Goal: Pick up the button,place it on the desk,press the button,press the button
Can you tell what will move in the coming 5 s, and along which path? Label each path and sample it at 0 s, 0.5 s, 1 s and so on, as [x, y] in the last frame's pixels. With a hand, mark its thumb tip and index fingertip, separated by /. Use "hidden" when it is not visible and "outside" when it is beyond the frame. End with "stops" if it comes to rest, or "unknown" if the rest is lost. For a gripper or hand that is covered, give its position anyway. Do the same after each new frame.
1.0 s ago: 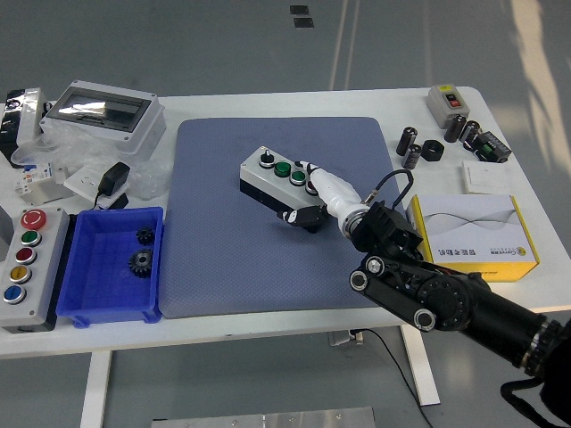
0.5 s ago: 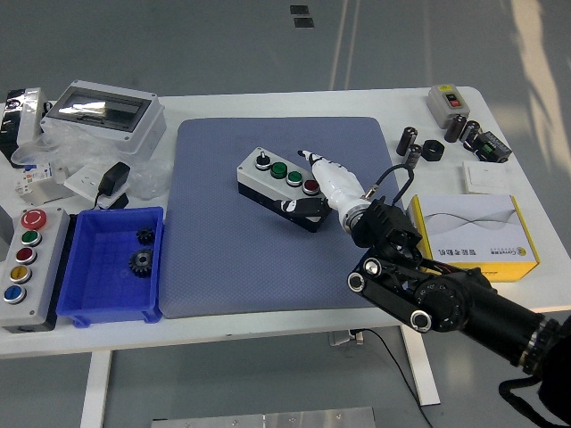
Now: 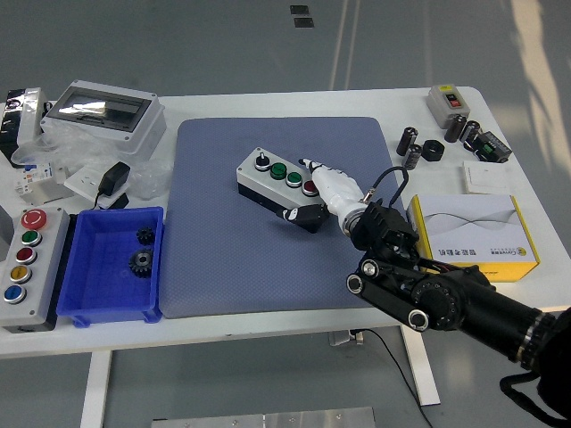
grey four-button control box: [282, 188] [282, 188] [283, 189] [282, 187] [279, 183] [274, 200] [290, 226] [291, 233] stops
white and black robot hand: [277, 213]/[300, 160] [279, 215]/[302, 164] [285, 218]/[306, 167] [285, 213]/[305, 163] [284, 211]/[299, 163] [286, 229]/[289, 174] [304, 251]/[299, 200] [306, 258]/[300, 207] [307, 256]/[299, 204] [309, 255]/[299, 203] [313, 254]/[301, 203]

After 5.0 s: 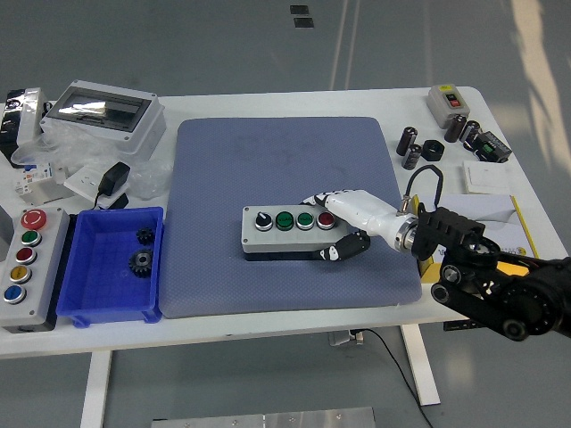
white and black robot hand: [313, 254]/[301, 203] [320, 241]/[300, 194] [327, 233]/[307, 187] [335, 212]/[317, 164] [338, 210]/[321, 180] [343, 211]/[326, 199] [345, 210]/[328, 204] [344, 212]/[328, 209] [381, 157]/[362, 148] outside outside

